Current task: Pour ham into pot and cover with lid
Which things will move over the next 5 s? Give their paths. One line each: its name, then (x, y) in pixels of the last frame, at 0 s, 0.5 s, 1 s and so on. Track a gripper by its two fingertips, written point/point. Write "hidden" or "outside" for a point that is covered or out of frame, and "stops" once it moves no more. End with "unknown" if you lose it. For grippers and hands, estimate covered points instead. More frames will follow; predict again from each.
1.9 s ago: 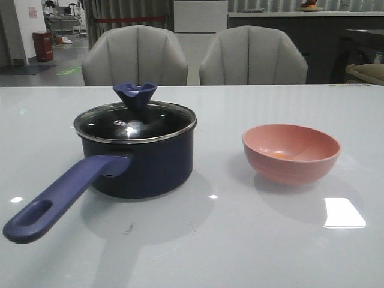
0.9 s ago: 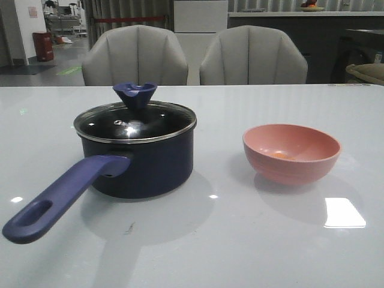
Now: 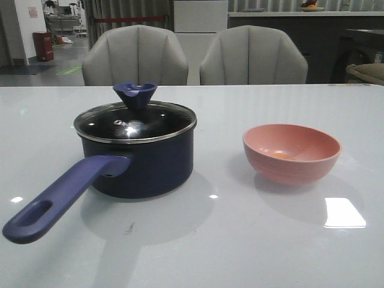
glass lid with blue knob: (135, 119) (135, 119) (135, 119) (135, 119) (135, 119) (135, 119) (135, 119) (138, 112) (109, 122) (59, 147) (8, 172)
robot's left gripper: outside outside outside (82, 16)/(127, 10) (135, 63)/(177, 64) (139, 85)/(180, 86) (147, 84)/(177, 85) (151, 78)/(179, 78) (132, 60)/(159, 62) (13, 56)/(46, 58) outside/(4, 145)

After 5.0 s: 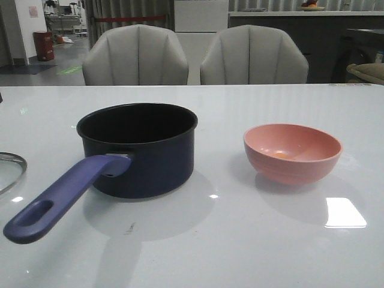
pink bowl: (292, 154) (292, 154) (292, 154) (292, 154) (292, 154) (292, 154) (292, 154) (292, 154) (291, 153) (277, 126) (261, 99)
robot's left gripper: outside/(4, 145) outside/(10, 147) outside outside outside outside outside stops
robot's right gripper: outside outside outside outside outside outside outside outside (324, 131)/(362, 135) (323, 146)/(335, 148) (285, 90)/(296, 90)

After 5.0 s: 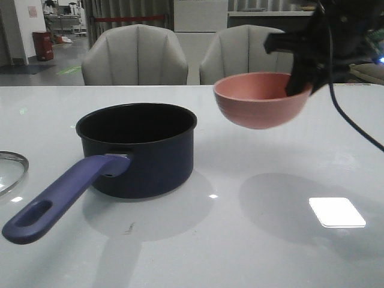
pink bowl: (262, 100) (212, 76) (162, 52) (148, 43) (143, 38) (138, 33) (192, 56) (261, 87) (317, 125) (314, 143) (310, 160)
robot's right gripper: (286, 91)/(297, 91) (184, 45)/(194, 45) (179, 30)/(189, 29) (143, 40)/(148, 30) (139, 15)/(143, 1) (159, 19)/(168, 11) outside (262, 60)/(272, 61) (342, 118)/(354, 118) (333, 154)/(355, 155) (334, 70)/(369, 70)

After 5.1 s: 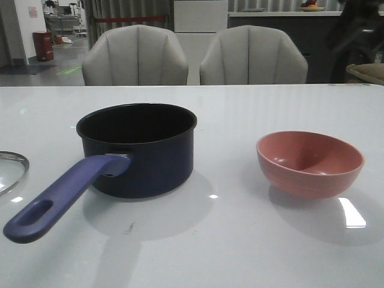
glass lid with blue knob: (8, 172) (8, 172) (8, 172) (8, 172) (8, 172) (8, 172) (8, 172) (8, 172) (8, 172) (8, 166) (13, 118)
robot's left gripper: outside outside outside outside outside outside outside outside/(3, 140) outside/(9, 153) outside/(4, 153) outside/(20, 84)
robot's right gripper: (339, 36)/(376, 35) outside outside outside stops

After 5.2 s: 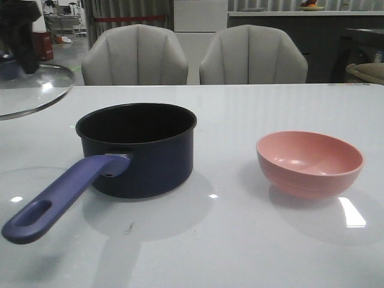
glass lid with blue knob: (17, 89) (116, 94) (122, 101) (128, 108) (134, 115) (135, 117) stops
robot's left gripper: (30, 63)/(60, 62) (127, 66)/(153, 66) (147, 81)/(173, 81) (147, 81)/(172, 82) (148, 87)/(173, 87) (147, 86)/(176, 88) (149, 73)/(180, 73) outside outside outside outside

